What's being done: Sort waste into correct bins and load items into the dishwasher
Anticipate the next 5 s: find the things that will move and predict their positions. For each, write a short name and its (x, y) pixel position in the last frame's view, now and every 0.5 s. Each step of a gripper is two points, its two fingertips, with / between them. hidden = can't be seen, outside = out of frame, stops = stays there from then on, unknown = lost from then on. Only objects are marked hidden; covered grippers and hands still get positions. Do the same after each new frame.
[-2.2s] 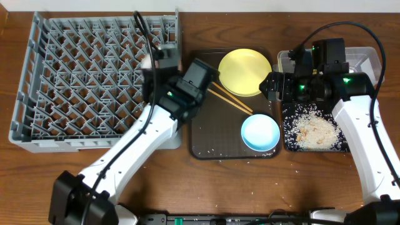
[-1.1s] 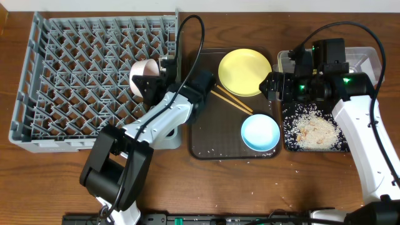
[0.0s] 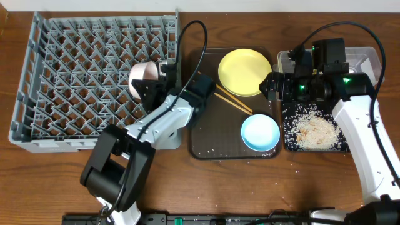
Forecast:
pale pink bowl: (143, 80) (156, 88) (157, 91) (157, 92) (157, 92) (157, 92) (157, 92) (157, 92) (157, 92) hidden (157, 92)
light blue bowl: (260, 133) (260, 133) (260, 133) (260, 133) (260, 133) (259, 131) (256, 124) (237, 110) (211, 79) hidden (127, 29)
robot's left gripper: (134, 82)/(136, 81) (144, 94)/(152, 94) (153, 101)/(173, 101) (198, 106)/(220, 100) (224, 125)/(244, 119) (234, 133)/(248, 129) (241, 131)/(242, 131) (218, 114)/(219, 113) (186, 72)/(187, 72) (151, 25)/(153, 25) (111, 23)/(112, 23)

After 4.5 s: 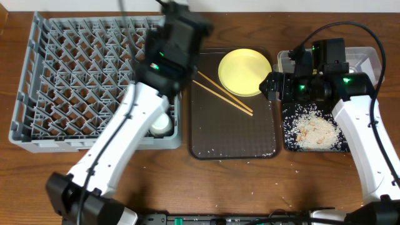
light blue bowl: hidden (127, 29) (130, 33) (135, 42) (141, 47) (150, 44) (150, 50) (149, 57) (148, 64) stops
robot's left gripper: (151, 25)/(153, 25) (111, 23)/(112, 23) (119, 33)/(120, 33) (126, 42)/(127, 42) (130, 47)/(130, 47) (135, 50)/(137, 50) (146, 58)/(149, 59) (147, 62)/(147, 62) (144, 57)/(147, 58) (163, 63)/(176, 62) (210, 76)/(222, 73)

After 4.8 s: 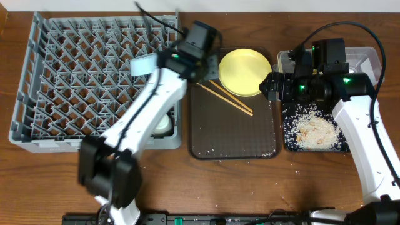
yellow plate: (245, 72) (245, 72) (246, 72) (246, 71) (246, 71) (246, 71) (246, 72) (243, 72) (211, 59) (159, 47) (106, 33)
robot's left gripper: (201, 69)/(214, 67) (220, 80)/(231, 77) (221, 83)/(232, 80) (220, 80)/(231, 77) (219, 78)/(230, 75) (219, 80)/(229, 77) (222, 79)/(223, 79) (216, 76)/(217, 76) (185, 48)/(186, 48) (113, 28)/(115, 28) (73, 27)/(74, 28)

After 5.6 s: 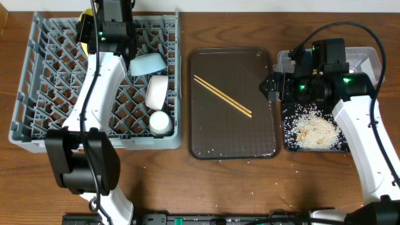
yellow plate: (95, 36) (100, 50) (110, 70) hidden (110, 71) stops
wooden chopstick: (223, 97) (223, 97) (223, 97) (223, 97) (223, 97) (223, 97) (223, 97) (223, 97) (221, 102) (216, 108) (209, 113)
robot's left gripper: (78, 28)/(79, 28) (83, 40)/(85, 40) (77, 47)/(94, 48) (120, 48)/(140, 45) (177, 64)/(194, 58) (208, 90)/(222, 84) (214, 88)/(228, 82) (215, 89)/(228, 83) (223, 95)/(236, 90) (224, 102)/(229, 99) (226, 101)/(227, 100)

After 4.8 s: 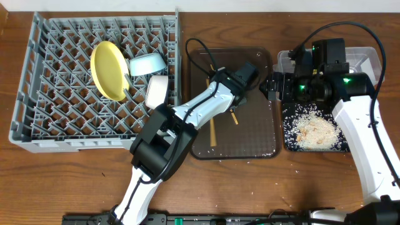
wooden chopstick: (224, 94) (222, 91) (196, 54) (171, 36) hidden hidden (173, 62) stops
robot's left gripper: (226, 101)/(227, 100) (223, 96)/(224, 96) (176, 50)/(177, 50) (169, 40)/(170, 40) (160, 41)/(174, 42) (164, 51)/(181, 53) (204, 97)/(219, 101) (209, 116)/(222, 119) (208, 116)/(220, 118) (205, 114)/(217, 117) (202, 105)/(214, 110)

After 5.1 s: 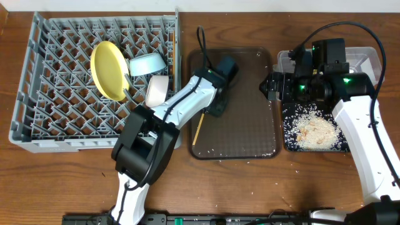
wooden chopstick: (204, 112) (205, 115) (202, 108) (184, 56) (171, 46) (172, 59) (173, 64) stops
robot's left gripper: (202, 104)/(213, 109) (205, 111)/(207, 112) (209, 110)/(210, 110) (175, 47)/(176, 47) (163, 42)/(172, 42) (152, 47)/(172, 48) (101, 105)/(135, 102) (116, 148)/(148, 136) (119, 149)/(149, 135) (117, 125)/(146, 116) (104, 135)/(131, 127)

